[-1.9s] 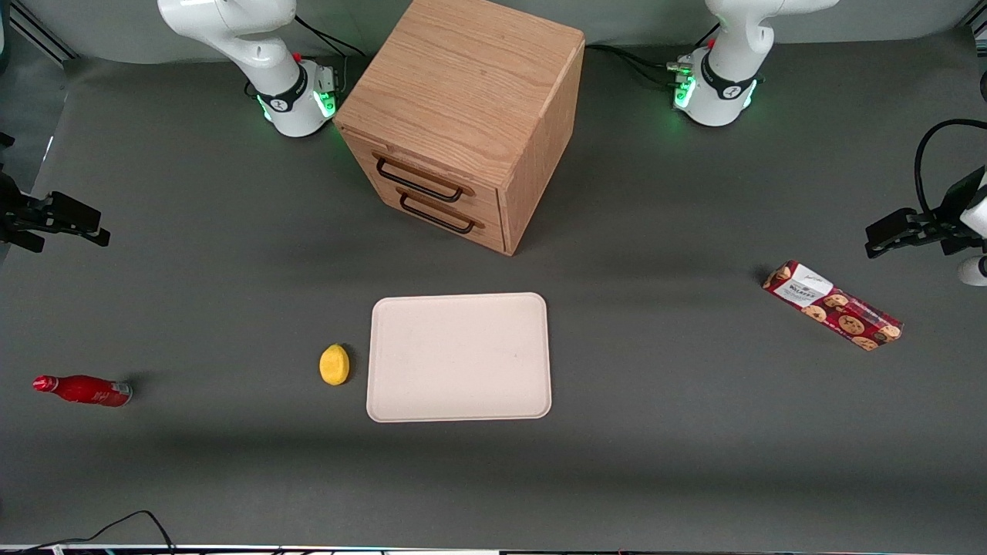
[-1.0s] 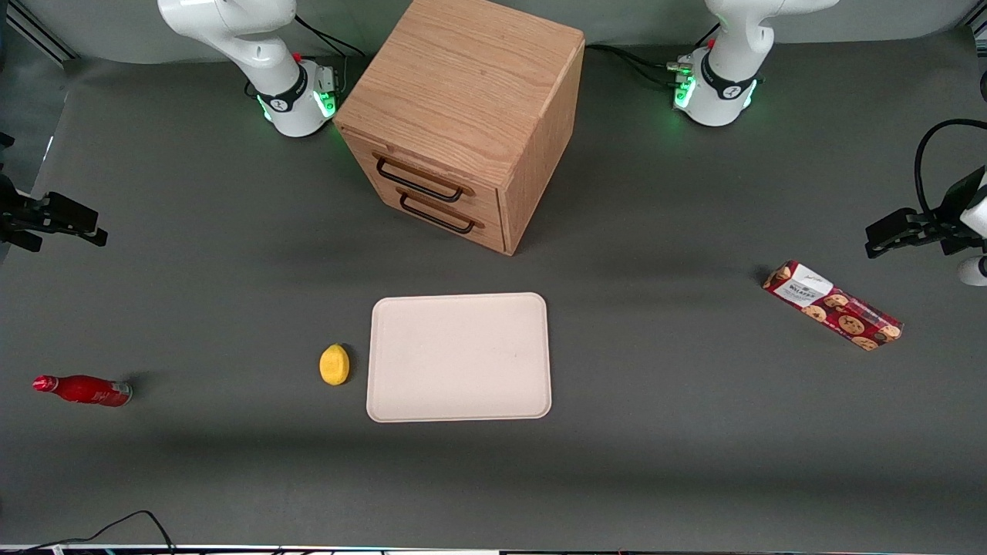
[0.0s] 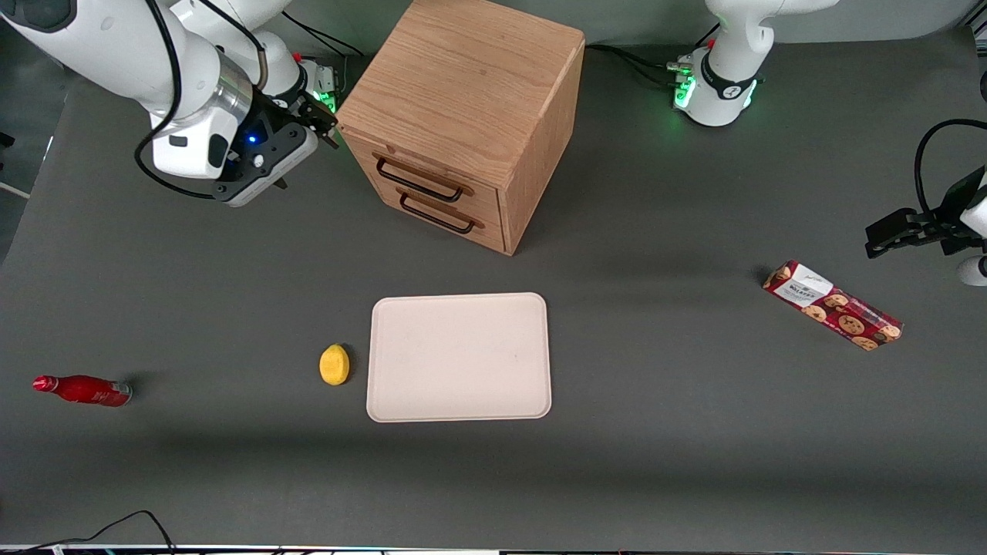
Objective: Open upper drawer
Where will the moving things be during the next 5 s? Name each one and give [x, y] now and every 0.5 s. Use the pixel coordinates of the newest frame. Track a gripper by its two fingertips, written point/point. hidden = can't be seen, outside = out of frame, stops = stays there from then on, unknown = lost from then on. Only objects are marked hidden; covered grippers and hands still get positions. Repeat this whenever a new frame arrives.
wooden upper drawer with black handle: [456, 117] [456, 117] [456, 117] [456, 117] [456, 117] [456, 117] [456, 117] [456, 117] [451, 128] [442, 142] [432, 159]
gripper: [284, 182]/[332, 146] [321, 194]/[363, 158] [343, 211]/[379, 174] [379, 221]/[408, 180] [385, 220]/[412, 180] [392, 223]/[418, 184] [398, 221]/[423, 183] [399, 222]/[424, 185] [398, 235]/[423, 199] [389, 253]/[416, 217] [377, 270]/[403, 233]

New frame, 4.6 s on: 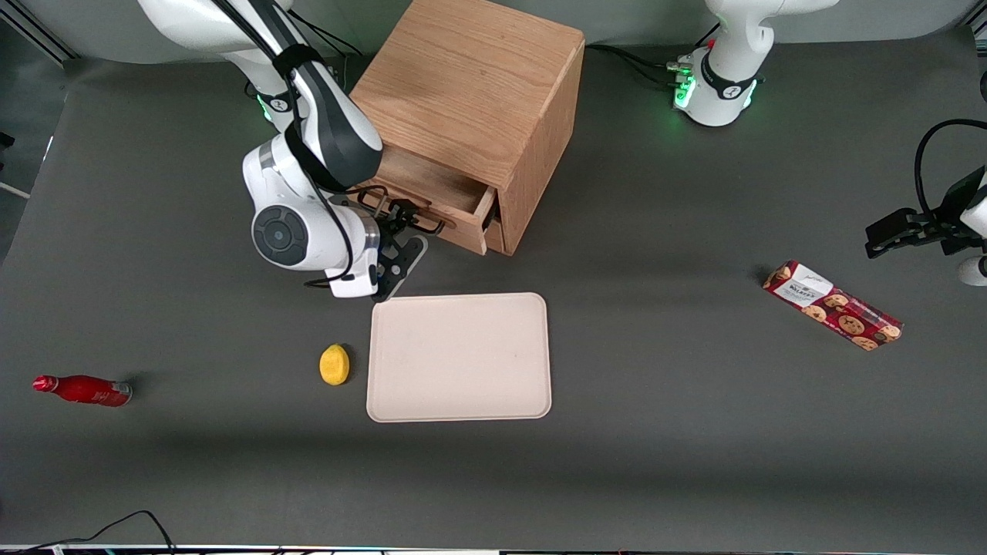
wooden upper drawer with black handle: [440, 146] [430, 163] [420, 180] [411, 196] [404, 209] [398, 219] [394, 226] stops
gripper: [387, 257]/[413, 221] [375, 273]/[401, 236] [366, 288]/[391, 250] [355, 310]/[381, 272] [347, 326]/[372, 288] [342, 335]/[367, 297] [338, 342]/[362, 302] [334, 346]/[358, 307] [332, 347]/[355, 307] [318, 343]/[343, 301] [260, 328]/[291, 276]

